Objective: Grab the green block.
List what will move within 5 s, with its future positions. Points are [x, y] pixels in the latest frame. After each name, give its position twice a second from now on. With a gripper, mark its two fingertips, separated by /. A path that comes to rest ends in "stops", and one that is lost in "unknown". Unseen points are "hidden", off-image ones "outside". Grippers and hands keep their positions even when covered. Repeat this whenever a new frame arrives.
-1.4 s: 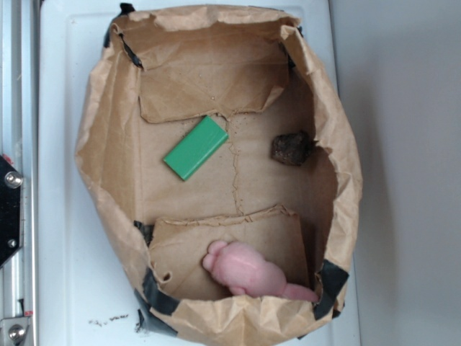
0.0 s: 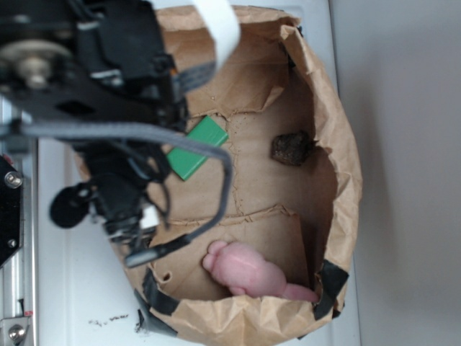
black robot gripper: [108, 119]/[149, 217] [153, 115]/[193, 190] [174, 116]/[217, 179] [164, 114]/[219, 165] [172, 114]/[227, 163] [179, 114]/[235, 160] [173, 123]/[226, 168] [163, 134]/[213, 177] [161, 141]/[211, 182] [165, 146]/[214, 186] [173, 148]/[211, 179]

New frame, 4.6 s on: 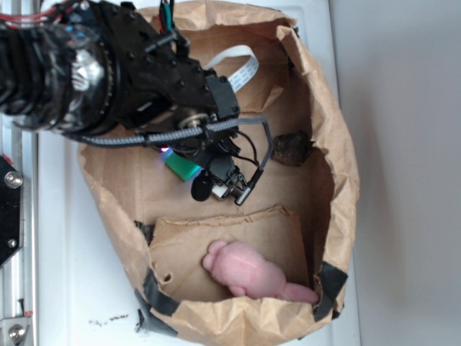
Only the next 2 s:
black robot gripper: [166, 147]/[215, 187] [175, 148]/[210, 177] [180, 149]/[206, 172] [176, 148]/[205, 174] [170, 143]/[201, 175]

